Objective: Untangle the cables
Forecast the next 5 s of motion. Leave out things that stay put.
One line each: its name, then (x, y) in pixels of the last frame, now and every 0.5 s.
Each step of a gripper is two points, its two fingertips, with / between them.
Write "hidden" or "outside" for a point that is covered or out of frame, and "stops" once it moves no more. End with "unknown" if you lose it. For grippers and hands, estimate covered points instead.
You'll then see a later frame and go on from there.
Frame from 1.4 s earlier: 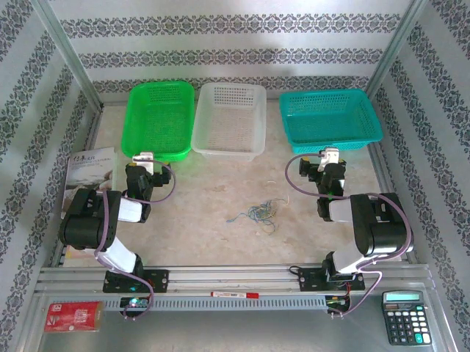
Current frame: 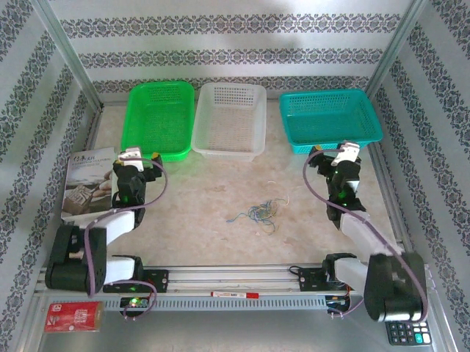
white cable: (273, 201) (273, 201) (273, 201) (273, 201) (272, 198) (266, 178) (268, 141) (275, 117) (287, 111) (300, 105) (311, 114)
yellow cable: (268, 214) (268, 214) (268, 214) (268, 214) (267, 213) (264, 205) (259, 196) (258, 192) (261, 195) (264, 198) (264, 199)
blue cable: (253, 215) (253, 215) (253, 215) (253, 215) (253, 214) (251, 211) (253, 201) (254, 197) (254, 199) stops
blue cable: (263, 214) (263, 214) (263, 214) (263, 214) (262, 213) (260, 207) (258, 195) (257, 189) (259, 192) (261, 195) (261, 195)
yellow cable: (267, 216) (267, 216) (267, 216) (267, 216) (265, 214) (259, 204) (253, 198) (250, 194) (251, 196) stops
white cable: (263, 213) (263, 213) (263, 213) (263, 213) (262, 212) (257, 204) (254, 195) (253, 191) (255, 193) stops
robot's left gripper: (127, 158)/(153, 155) (127, 158)/(151, 148) (167, 181)/(190, 177) (170, 181)/(193, 177) (170, 181)/(193, 177) (184, 175)/(206, 175) (209, 174)/(230, 182) (209, 170)/(231, 178) (200, 167)/(223, 174) (200, 165)/(223, 171) (201, 163)/(224, 170)
robot's right gripper: (318, 147)/(345, 153) (305, 165)/(318, 172) (284, 183)/(300, 187) (282, 188)/(293, 190) (283, 191)/(283, 191) (271, 146)/(271, 146) (267, 138)/(267, 138) (292, 92)/(292, 92) (335, 51)/(335, 51) (346, 51)/(346, 51) (331, 88)/(331, 88)

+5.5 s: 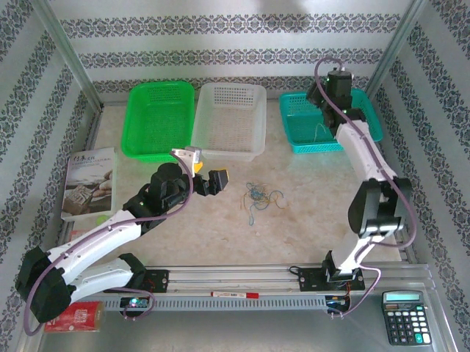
white cable: (322, 126) (336, 129) stops
yellow cable: (264, 199) (264, 199) (234, 213) (235, 212) (235, 212) (235, 210) (222, 176) (233, 149) (234, 143) (236, 136) (236, 136)
blue cable: (255, 201) (255, 201) (234, 219) (232, 219) (232, 219) (232, 219) (238, 209) stops
blue cable: (261, 195) (261, 195) (229, 210) (229, 210) (229, 210) (229, 210) (231, 202) stops
yellow cable: (253, 197) (253, 197) (225, 219) (225, 219) (225, 219) (225, 219) (229, 214) stops
white cable: (257, 195) (257, 195) (229, 214) (228, 214) (228, 214) (228, 214) (228, 208) stops
robot's left gripper: (203, 164)/(226, 170) (197, 170)/(220, 175) (192, 176)/(215, 179) (191, 177)/(215, 181) (192, 177)/(215, 181) (192, 177)/(215, 181) (198, 182)/(221, 188) (196, 179)/(219, 185) (192, 179)/(215, 183) (190, 179)/(214, 182) (186, 184)/(210, 185)
robot's right gripper: (316, 89)/(331, 96) (266, 169)/(279, 172) (226, 200)/(235, 200) (257, 194)/(267, 196) (255, 203)/(262, 205) (250, 193)/(250, 193) (243, 159)/(243, 159) (250, 132)/(250, 132) (242, 110)/(253, 112) (234, 144)/(245, 143) (239, 220)/(248, 217)

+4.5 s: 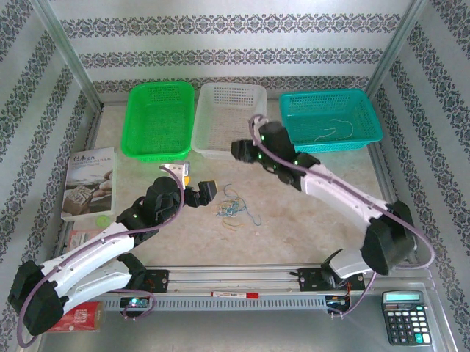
blue cable: (238, 209) (238, 209) (238, 209) (238, 209) (237, 207) (237, 193) (240, 183) (243, 181) (245, 183) stops
blue cable: (231, 202) (231, 202) (231, 202) (231, 202) (231, 202) (234, 199) (238, 195) (240, 192) (243, 195) (244, 201) (243, 199)
yellow cable: (229, 214) (229, 214) (229, 214) (229, 214) (229, 214) (231, 207) (236, 200) (243, 195) (246, 197) (246, 204) (245, 203)
white cable: (228, 208) (228, 208) (228, 208) (228, 208) (228, 208) (232, 203) (237, 197) (242, 194) (245, 196) (246, 202) (245, 201)
robot's left gripper: (190, 179)/(214, 182) (186, 184)/(210, 185) (186, 184)/(210, 185) (187, 182)/(211, 183) (188, 181)/(212, 183) (198, 180)/(220, 187) (214, 164)/(234, 176) (218, 145)/(237, 165) (244, 154)/(252, 167) (256, 158)/(256, 158) (255, 148)/(255, 148)
robot's right gripper: (234, 145)/(245, 144) (239, 221)/(248, 217) (244, 222)/(255, 220) (256, 218)/(268, 217) (259, 216)/(260, 216) (248, 154)/(248, 154) (244, 134)/(244, 134) (252, 130)/(252, 130) (247, 142)/(247, 142) (246, 144)/(246, 144) (264, 169)/(275, 166)

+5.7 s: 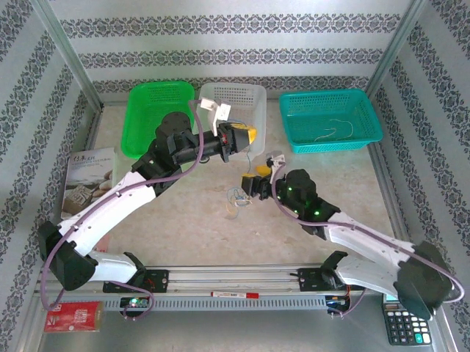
blue cable: (243, 172) (248, 142) (231, 117) (185, 98) (173, 99) (169, 117) (168, 122) stops
blue cable: (236, 197) (248, 191) (249, 191) (248, 188) (248, 188) (248, 188) (248, 188) (248, 188) (248, 188) (249, 183) (251, 177)
yellow cable: (236, 205) (254, 194) (257, 192) (255, 190) (255, 190) (255, 190) (255, 190) (255, 190) (255, 190) (253, 188) (251, 186)
white cable: (239, 199) (254, 194) (256, 194) (254, 193) (254, 193) (254, 193) (254, 193) (254, 193) (254, 193) (251, 192) (247, 190)
robot's left gripper: (256, 132)/(256, 132) (246, 91)/(246, 91) (218, 50)/(218, 50) (176, 29)/(176, 29) (164, 38)/(164, 38) (151, 84)/(163, 83) (145, 79)/(169, 75) (186, 170)/(207, 167) (191, 173)/(210, 167) (199, 173)/(217, 167) (214, 171)/(226, 167)
robot's right gripper: (242, 175)/(256, 169) (247, 182)/(252, 181) (253, 191)/(264, 190) (257, 185)/(272, 183) (264, 188)/(279, 188) (263, 192)/(278, 192) (261, 192)/(275, 191) (253, 188)/(268, 187) (252, 193)/(265, 191) (259, 186)/(259, 186) (257, 186)/(257, 186)

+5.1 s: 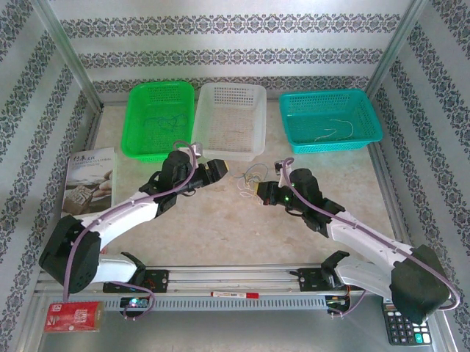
blue cable: (251, 175) (251, 176) (250, 177) (246, 178) (229, 180) (236, 168) (243, 156) (211, 113) (194, 103) (179, 112) (166, 125)
yellow cable: (250, 186) (250, 188) (249, 190) (244, 191) (224, 191) (238, 197) (253, 202) stops
white cable: (246, 190) (245, 192) (244, 194) (240, 195) (223, 193) (237, 199) (251, 205) stops
robot's left gripper: (217, 171)/(227, 166) (224, 169)/(232, 166) (228, 169)/(231, 168) (231, 152)/(231, 152) (234, 149)/(234, 149) (243, 142)/(243, 142) (234, 109)/(234, 109) (189, 60)/(189, 60) (158, 39)/(158, 39) (146, 44)/(146, 44) (150, 80)/(152, 79)
robot's right gripper: (256, 186)/(256, 186) (253, 188)/(253, 188) (253, 188)/(253, 188) (254, 198)/(256, 197) (251, 194)/(264, 192) (233, 179)/(247, 176) (247, 187)/(254, 187) (251, 195)/(264, 196) (249, 191)/(264, 191) (262, 183)/(277, 184) (264, 190)/(279, 191)

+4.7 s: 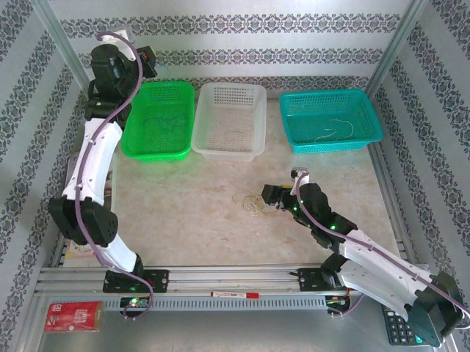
blue cable: (166, 114) (166, 133) (166, 136) stops
yellow cable: (253, 202) (253, 202) (253, 202) (253, 202) (252, 201) (251, 196) (250, 190) (250, 189) (250, 186) (250, 175) (253, 175)
white cable: (251, 207) (251, 207) (251, 207) (251, 207) (250, 205) (250, 202) (250, 198) (250, 197) (250, 197) (252, 193) (251, 191)
robot's left gripper: (149, 49)/(149, 49) (138, 93)/(158, 87) (161, 111)/(182, 104) (203, 183)/(223, 179) (212, 186)/(233, 182) (217, 187)/(237, 182) (229, 182)/(241, 178) (236, 185)/(243, 182) (239, 182)/(239, 182) (245, 153)/(245, 153) (246, 155)/(246, 155)
robot's right gripper: (264, 186)/(280, 187) (263, 193)/(278, 193) (256, 200)/(272, 198) (248, 205)/(264, 202) (253, 203)/(253, 203) (253, 197)/(253, 197) (252, 194)/(252, 194) (252, 194)/(252, 194) (254, 197)/(254, 197) (252, 204)/(264, 202) (255, 189)/(270, 186)

